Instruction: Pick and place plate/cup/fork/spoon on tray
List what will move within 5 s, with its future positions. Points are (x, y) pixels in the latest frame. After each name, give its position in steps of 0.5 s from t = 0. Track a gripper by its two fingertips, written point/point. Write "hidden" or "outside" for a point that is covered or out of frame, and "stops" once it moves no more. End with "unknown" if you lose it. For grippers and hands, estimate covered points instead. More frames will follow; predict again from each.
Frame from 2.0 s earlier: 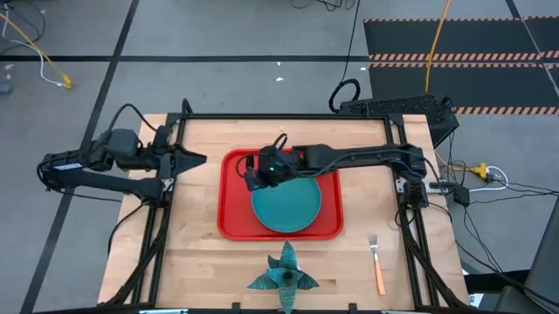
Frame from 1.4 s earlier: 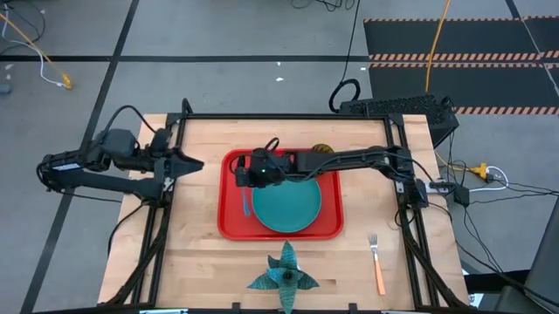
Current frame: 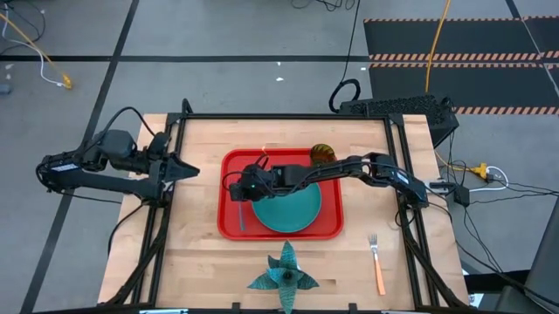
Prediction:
robot's left gripper: (200, 172)/(198, 175) (200, 172)/(198, 175) (201, 171)/(199, 174) (202, 165)/(200, 168) (202, 161)/(201, 163) (200, 160)/(202, 162) (200, 162)/(202, 164) (200, 167)/(201, 170) stops
robot's right gripper: (234, 196)/(239, 195) (226, 190)/(233, 189) (261, 179)/(269, 176) (325, 200)/(335, 196) (354, 240)/(363, 236) (367, 254)/(375, 253) (366, 257)/(375, 256) (370, 258)/(379, 258) stops

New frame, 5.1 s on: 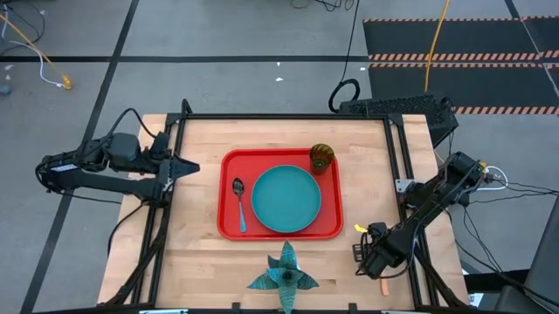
fork with peach handle: (379, 265) (374, 261) (370, 257) (357, 242) (340, 225) (317, 209) (291, 192) (270, 185) (263, 185) (257, 180) (249, 177)
robot's left gripper: (201, 166)/(201, 169) (201, 166)/(201, 169) (201, 166)/(201, 169) (201, 166)/(201, 169) (201, 166)/(201, 169) (201, 166)/(201, 169) (201, 166)/(201, 170) (200, 168)/(201, 171) (201, 169)/(203, 173) (210, 173)/(213, 176) (215, 175)/(218, 177)
robot's right gripper: (370, 258)/(379, 257) (374, 257)/(374, 256) (368, 250)/(368, 250) (352, 233)/(352, 233) (338, 213)/(338, 213) (313, 201)/(313, 201) (292, 178)/(292, 178) (263, 176)/(263, 176) (260, 173)/(260, 173) (254, 168)/(254, 168) (246, 166)/(246, 166)

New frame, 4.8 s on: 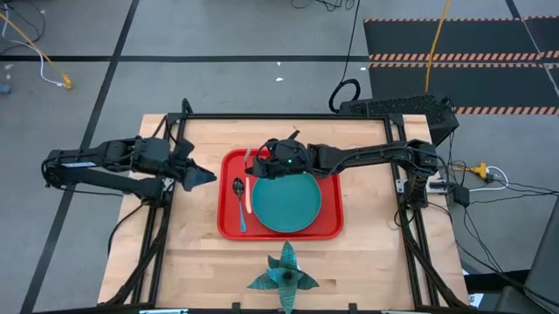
fork with peach handle: (248, 181) (249, 176) (250, 179) (251, 179) (250, 177) (250, 175) (248, 171) (247, 169) (247, 170) stops
robot's left gripper: (214, 175)/(216, 179) (227, 177)/(231, 179) (244, 180)/(249, 183) (247, 174)/(252, 177) (249, 173)/(254, 175) (247, 174)/(252, 176) (242, 174)/(248, 177) (240, 172)/(246, 175) (247, 169)/(253, 172) (247, 174)/(254, 177) (248, 175)/(256, 179)

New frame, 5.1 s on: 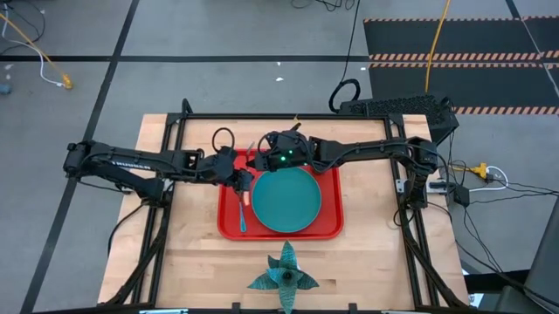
fork with peach handle: (248, 174) (247, 176) (242, 176) (231, 175) (224, 190) (224, 197) (237, 203) (250, 208) stops
robot's left gripper: (247, 175)/(254, 178) (250, 180)/(252, 181) (244, 181)/(245, 182) (234, 181)/(235, 181) (226, 197)/(228, 197) (224, 201)/(227, 200) (223, 202)/(228, 200) (233, 195)/(238, 193) (223, 194)/(229, 193) (230, 182)/(235, 183) (247, 167)/(250, 168)
robot's right gripper: (247, 162)/(247, 162) (248, 164)/(248, 164) (251, 168)/(253, 168) (251, 175)/(254, 175) (250, 175)/(253, 174) (250, 178)/(253, 177) (248, 181)/(251, 180) (248, 183)/(251, 182) (248, 185)/(250, 185) (247, 187)/(250, 186) (240, 176)/(241, 177)

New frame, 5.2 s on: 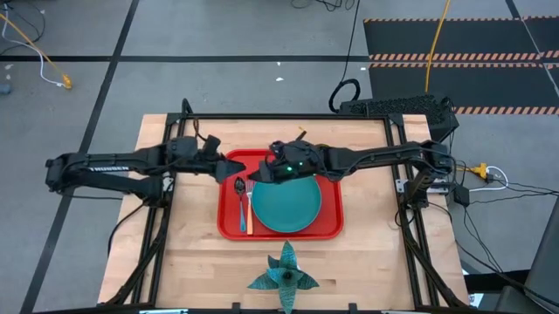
robot's left gripper: (245, 165)/(246, 168) (228, 168)/(231, 174) (231, 161)/(235, 166) (235, 178)/(238, 183) (225, 167)/(227, 173) (237, 166)/(238, 171) (239, 170)/(239, 175) (240, 169)/(240, 175) (234, 173)/(234, 178) (237, 169)/(237, 175) (240, 180)/(240, 186)
robot's right gripper: (246, 175)/(249, 175) (284, 172)/(289, 171) (290, 179)/(294, 176) (291, 175)/(294, 171) (284, 170)/(288, 167) (284, 170)/(287, 167) (284, 171)/(288, 168) (286, 174)/(290, 172) (291, 178)/(295, 176) (292, 183)/(296, 180) (295, 183)/(299, 181)

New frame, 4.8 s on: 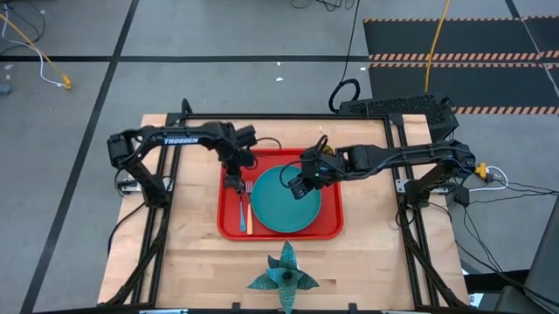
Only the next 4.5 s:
robot's left gripper: (239, 173)/(239, 180) (242, 184)/(241, 191) (241, 186)/(240, 193) (241, 184)/(240, 191) (237, 184)/(237, 191) (234, 180)/(234, 187) (245, 183)/(244, 190) (235, 187)/(235, 194) (234, 184)/(233, 191) (232, 181)/(231, 187)

